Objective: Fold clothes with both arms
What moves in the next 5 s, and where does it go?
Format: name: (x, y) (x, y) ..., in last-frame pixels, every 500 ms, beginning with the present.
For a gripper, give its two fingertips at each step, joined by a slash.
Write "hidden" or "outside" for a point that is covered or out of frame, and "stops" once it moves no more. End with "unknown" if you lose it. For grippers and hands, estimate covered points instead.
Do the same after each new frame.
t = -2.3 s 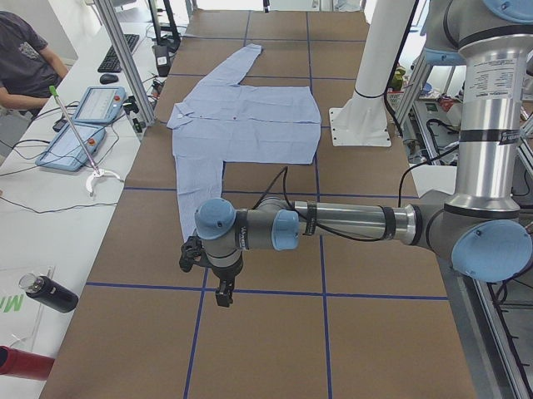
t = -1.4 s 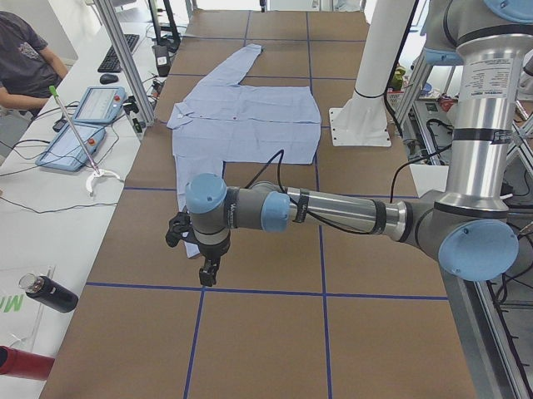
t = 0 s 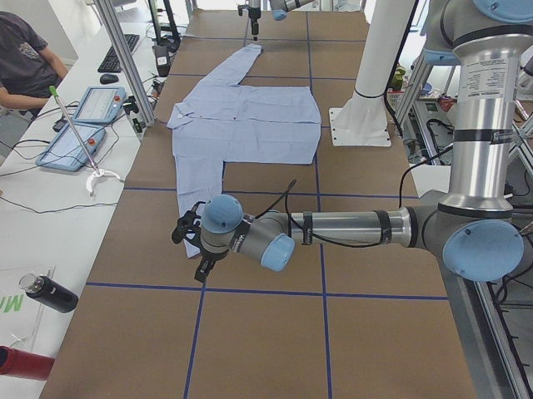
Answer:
robot's right gripper: (255, 40)/(253, 35) (257, 47)/(254, 41) (258, 48)/(256, 42) (258, 49)/(256, 46) (254, 47)/(254, 45) (251, 40)/(251, 40) (244, 34)/(244, 34) (229, 26)/(229, 26) (214, 22)/(214, 22) (206, 45)/(206, 45) (200, 57)/(200, 57)

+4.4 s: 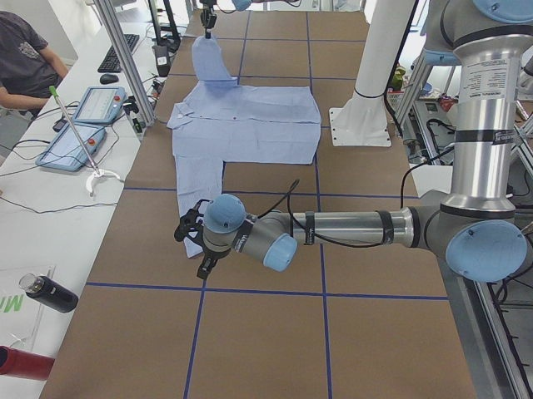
robot's left gripper: (206, 271)/(221, 245) (208, 271)/(222, 245) (209, 272)/(223, 246) (210, 273)/(223, 247) (210, 274)/(224, 248) (210, 275)/(224, 248) (210, 274)/(223, 248) (203, 268)/(214, 241) (207, 249)/(212, 226) (195, 250)/(198, 228) (196, 255)/(199, 235)
robot's right gripper: (208, 37)/(208, 37) (201, 55)/(201, 55) (199, 60)/(199, 60) (202, 80)/(202, 80) (202, 108)/(202, 108) (204, 122)/(204, 121) (208, 129)/(204, 123) (211, 123)/(207, 111) (215, 90)/(215, 79) (226, 64)/(224, 53) (231, 55)/(228, 45)

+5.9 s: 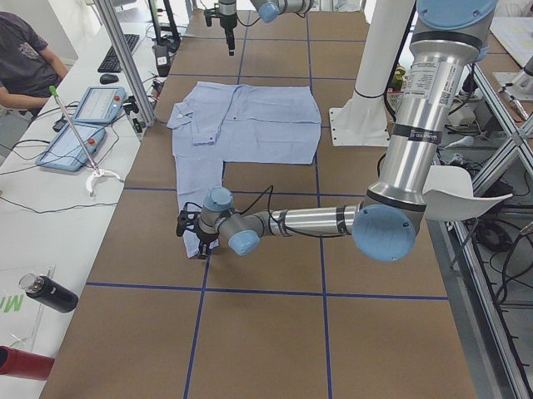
light blue long-sleeved shirt: (236, 136) (236, 136) (236, 136) (237, 135) (237, 134) (238, 132) (240, 129) (242, 126) stops
robot's left gripper: (200, 257)/(203, 243) (201, 256)/(204, 243) (203, 253)/(205, 243) (204, 250)/(205, 243) (204, 242)/(204, 241) (196, 222)/(196, 222) (182, 164)/(183, 164) (187, 120)/(187, 120) (205, 88)/(205, 87) (204, 78)/(204, 78) (210, 81)/(210, 80)
robot's right gripper: (231, 55)/(229, 45) (232, 55)/(229, 44) (232, 56)/(229, 45) (232, 56)/(229, 45) (232, 56)/(230, 45) (236, 48)/(234, 37) (246, 37)/(245, 27) (255, 24)/(252, 14) stops

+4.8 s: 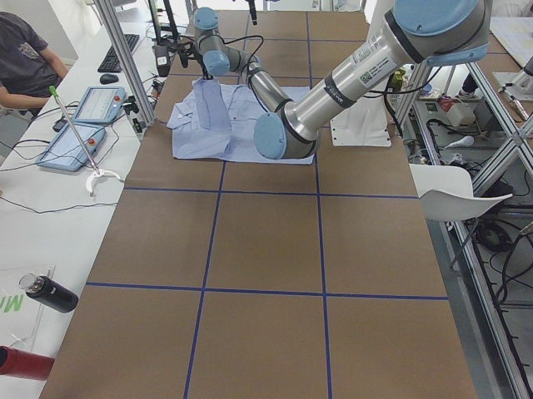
robot's left gripper: (207, 79)/(207, 79) (217, 85)/(217, 85) (236, 95)/(236, 95) (238, 99)/(238, 99) (245, 98)/(243, 83) (244, 103)/(242, 86) (247, 112)/(245, 95) stops
robot's right gripper: (255, 25)/(253, 16) (255, 25)/(254, 16) (255, 26)/(253, 17) (254, 26)/(253, 17) (254, 26)/(252, 18) (252, 33)/(251, 26) (261, 55)/(262, 48) (284, 74)/(285, 67) (302, 86)/(301, 78) (308, 88)/(307, 80) (309, 90)/(308, 82)

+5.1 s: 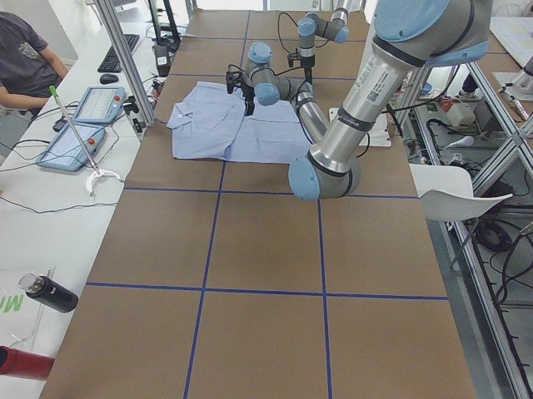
robot's left gripper: (246, 115)/(245, 98) (245, 115)/(244, 98) (245, 116)/(243, 99) (245, 117)/(243, 99) (244, 117)/(243, 99) (244, 117)/(243, 100) (244, 118)/(242, 100) (246, 122)/(244, 105) (272, 145)/(270, 128) (295, 163)/(292, 149) (305, 164)/(303, 153)

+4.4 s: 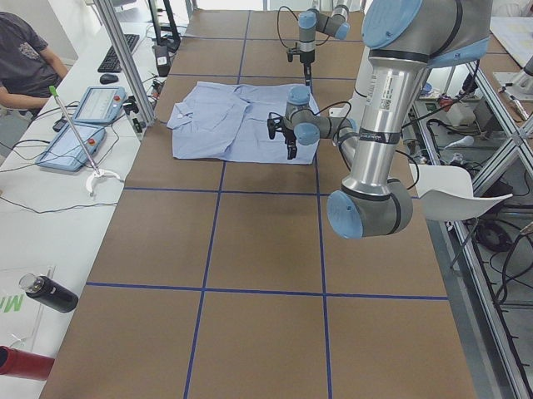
light blue long-sleeved shirt: (245, 123) (245, 123) (245, 123) (245, 123) (245, 123) (245, 123) (245, 123) (245, 123) (245, 122) (251, 119) (254, 117)
robot's left gripper: (290, 160)/(288, 145) (302, 165)/(300, 152) (307, 164)/(305, 157) (307, 168)/(306, 161) (308, 166)/(306, 160) (308, 166)/(306, 160) (308, 167)/(307, 161) (308, 164)/(308, 164) (308, 159)/(308, 159) (315, 145)/(315, 145) (332, 135)/(332, 135)
robot's right gripper: (307, 85)/(307, 85) (306, 83)/(306, 83) (305, 82)/(305, 82) (305, 82)/(305, 82) (305, 81)/(305, 81) (305, 81)/(305, 81) (305, 81)/(305, 81) (305, 81)/(305, 81) (304, 79)/(304, 79) (309, 73)/(309, 73) (320, 66)/(320, 66)

